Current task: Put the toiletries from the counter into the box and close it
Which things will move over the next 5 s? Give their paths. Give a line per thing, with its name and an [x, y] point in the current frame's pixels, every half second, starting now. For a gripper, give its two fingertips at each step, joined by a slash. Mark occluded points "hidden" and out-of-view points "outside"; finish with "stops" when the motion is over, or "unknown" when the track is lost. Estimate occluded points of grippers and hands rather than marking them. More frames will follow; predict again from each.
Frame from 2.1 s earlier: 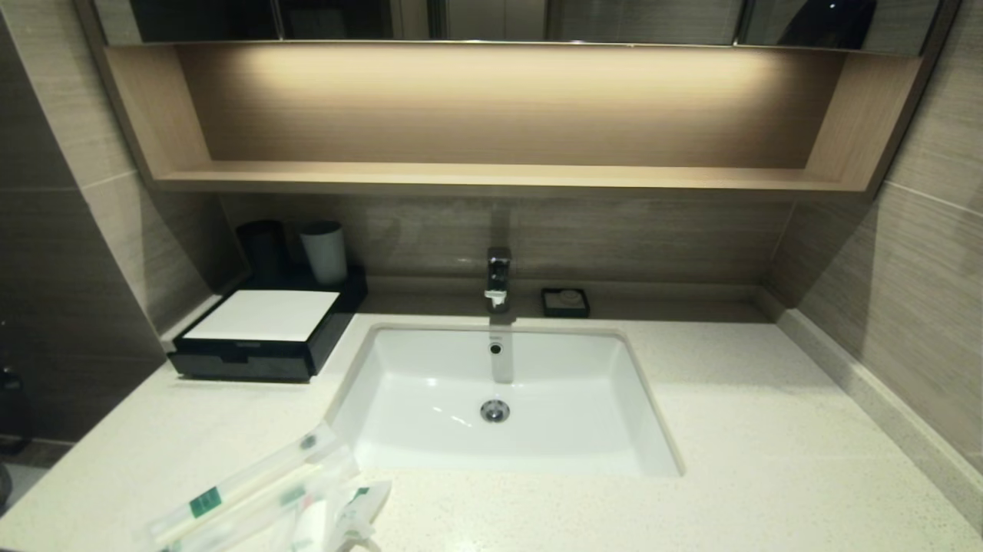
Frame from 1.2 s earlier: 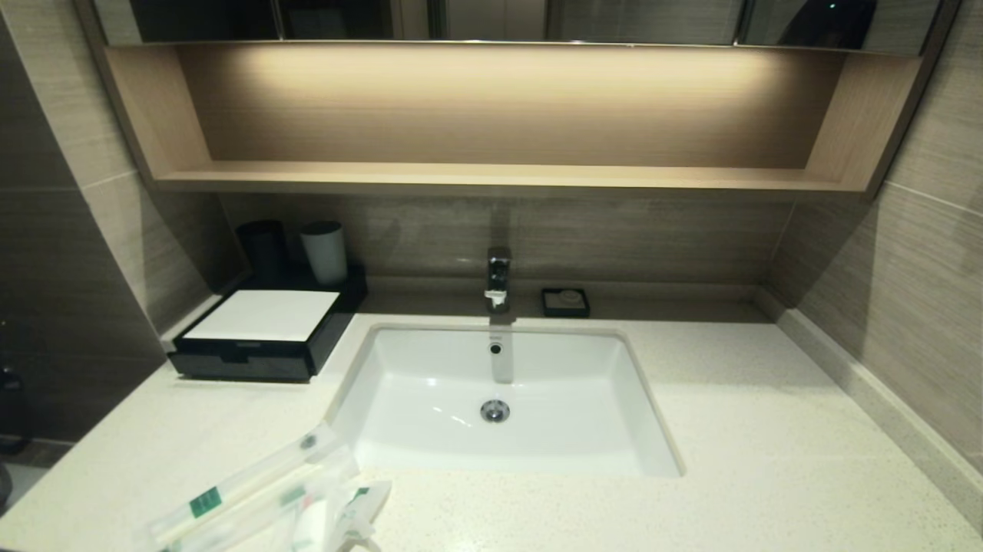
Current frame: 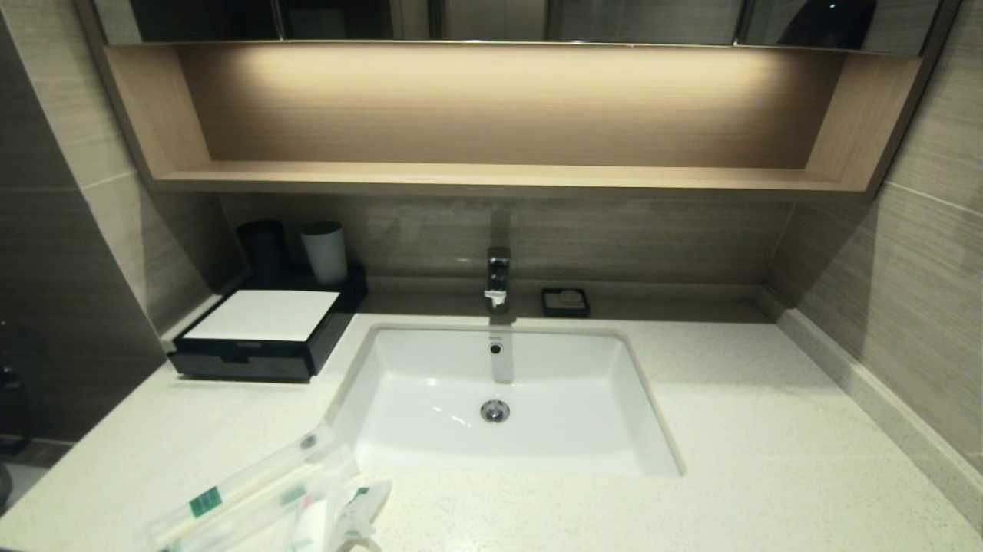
robot's left gripper: outside outside [12, 295]/[16, 295] [114, 326]/[117, 326] [169, 343]/[171, 343] [219, 355]/[220, 355] [226, 351]/[228, 351] [228, 353]/[229, 353] [231, 358]/[233, 358] stops

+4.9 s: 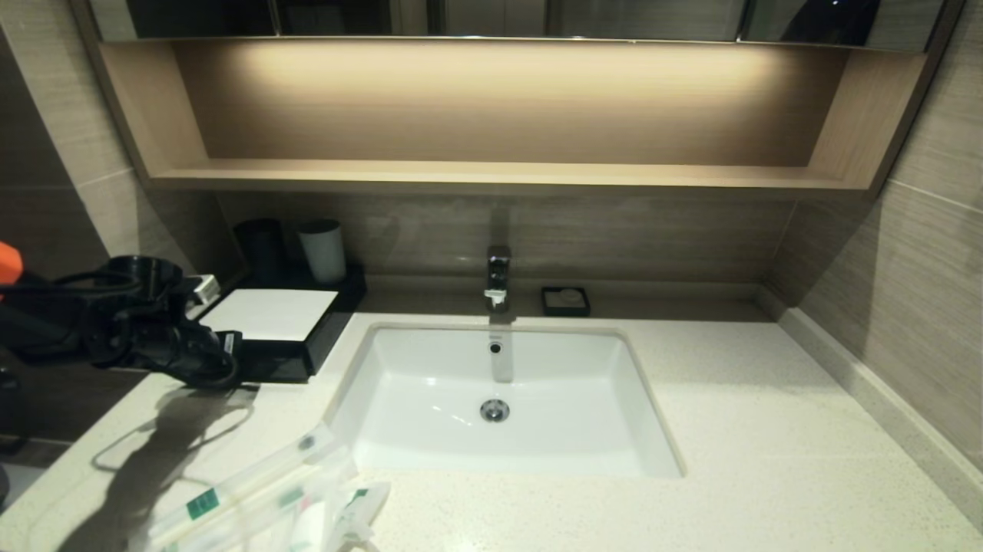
black box drawer: [261, 337] [251, 350] [240, 363] [234, 371] [224, 383] [220, 389] [219, 391] [217, 393] [216, 395] stops
robot's left gripper: [237, 359]/[239, 359] [235, 376]/[237, 376] [224, 394]/[226, 394] [213, 404]/[215, 404] [202, 423]/[203, 423] [195, 426]/[197, 426] [193, 418]/[195, 418] [192, 422]/[194, 423] [185, 434]/[187, 435] [177, 441]/[179, 442] [182, 390]/[184, 390]

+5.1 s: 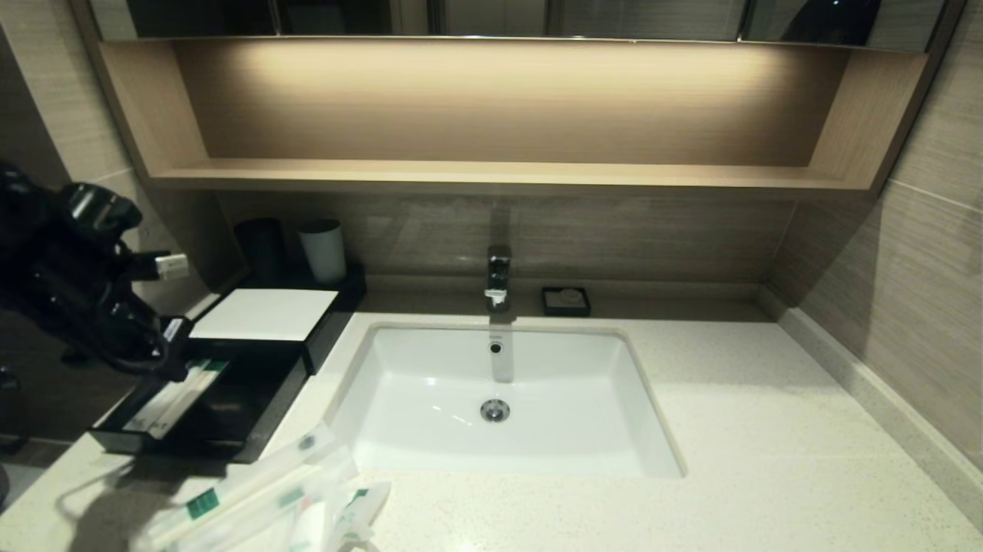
wrapped toothbrush with dark head: [240, 488] [240, 488] [240, 488] [240, 488] [240, 488] [240, 488] [240, 488] [240, 489] [254, 491] [259, 467] [240, 413]
wrapped toothbrush with green head: [258, 509] [258, 509] [258, 509] [258, 509] [258, 509] [258, 509] [258, 509] [257, 510] [269, 510] [274, 482] [259, 425]
robot's left gripper: [181, 380]/[183, 380] [160, 436]/[162, 436] [161, 521]/[163, 522] [170, 527]/[220, 540] [157, 532]/outside [143, 508]/outside [153, 500]/outside [150, 523]/outside outside [223, 537]/[226, 543] [204, 475]/[209, 480]

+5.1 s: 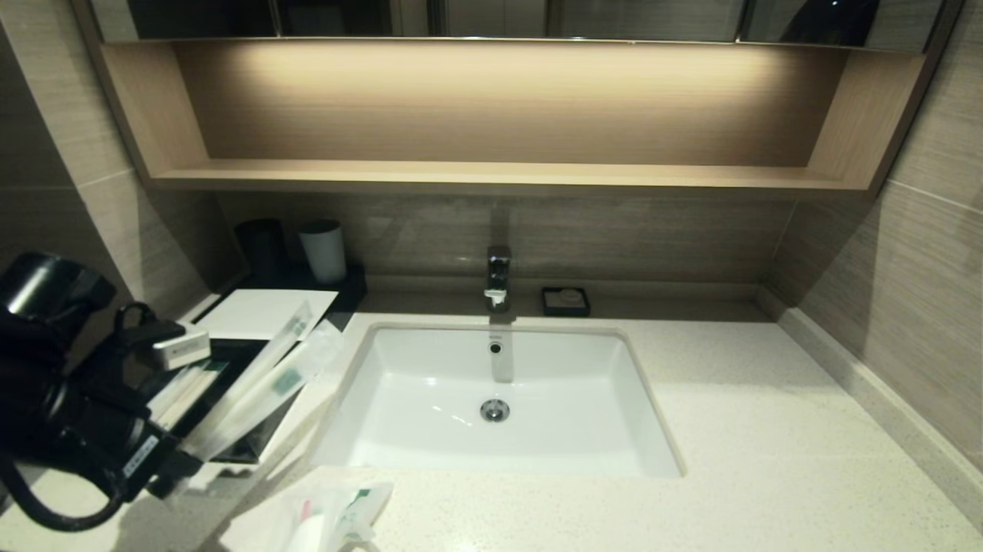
wrapped toothbrush with dark head: [235, 399] [160, 366] [100, 412] [65, 441] [71, 458] [87, 447] [108, 432] [133, 415] [154, 404] [165, 399] [168, 399]
wrapped toothbrush with green head: [255, 409] [184, 372] [129, 412] [94, 441] [95, 455] [116, 440] [140, 426] [167, 410] [184, 398] [192, 393] [193, 395]
robot's left gripper: [188, 464]/[193, 467] [130, 426]/[138, 426] [47, 483]/[57, 482] [14, 509]/[25, 508] [24, 518]/[34, 517] [59, 498]/[69, 496] [87, 465]/[95, 463] [115, 458]/[123, 457] [146, 431]/[154, 430] [158, 429]/[165, 428] [162, 425]/[169, 424]

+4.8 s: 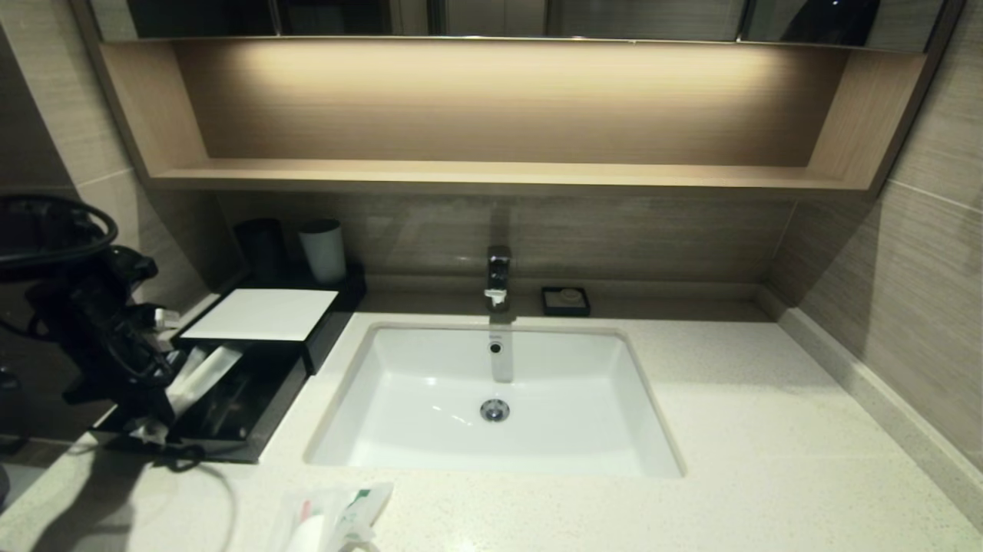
wrapped toothbrush with dark head: [167, 399] [169, 400] [172, 399] [172, 397] [170, 396] [171, 396] [178, 395] [191, 394] stops
wrapped toothbrush with green head: [194, 394] [192, 396] [191, 397] [192, 399] [195, 399] [195, 399] [200, 398] [211, 397] [214, 397] [217, 397] hidden
robot's left gripper: [160, 426]/[168, 425] [162, 425]/[170, 424] [141, 427]/[181, 420] [122, 427]/[191, 416] [121, 413]/[176, 406] [136, 426]/[138, 425] [160, 427]/[162, 427] [173, 432]/[175, 432] [160, 381]/[162, 381] [195, 439]/[197, 439] [257, 532]/[260, 532]

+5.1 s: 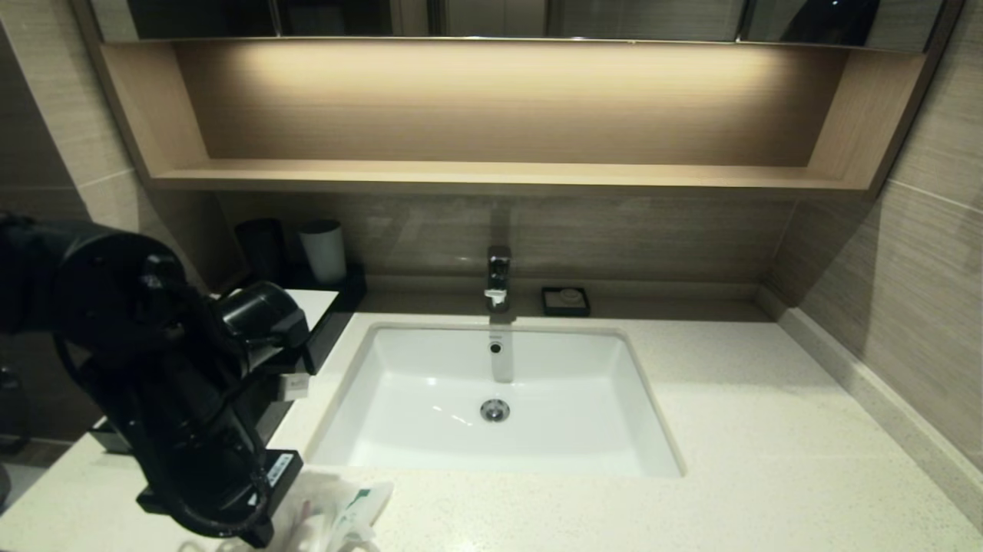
small green-labelled toiletry packet: [358, 517] [358, 517] [358, 517] [358, 517] [358, 517] [358, 517] [358, 515] [362, 501] [364, 486] stops
robot's left gripper: [261, 536]/[263, 537] [277, 517]/[280, 517] [275, 516]/[278, 516] [239, 516]/[305, 512] [251, 512]/[340, 506] [264, 501]/[358, 495] [246, 519]/[349, 516] [266, 503]/[361, 498] [281, 503]/[371, 498] [283, 514]/[372, 509] [296, 512]/[362, 509]

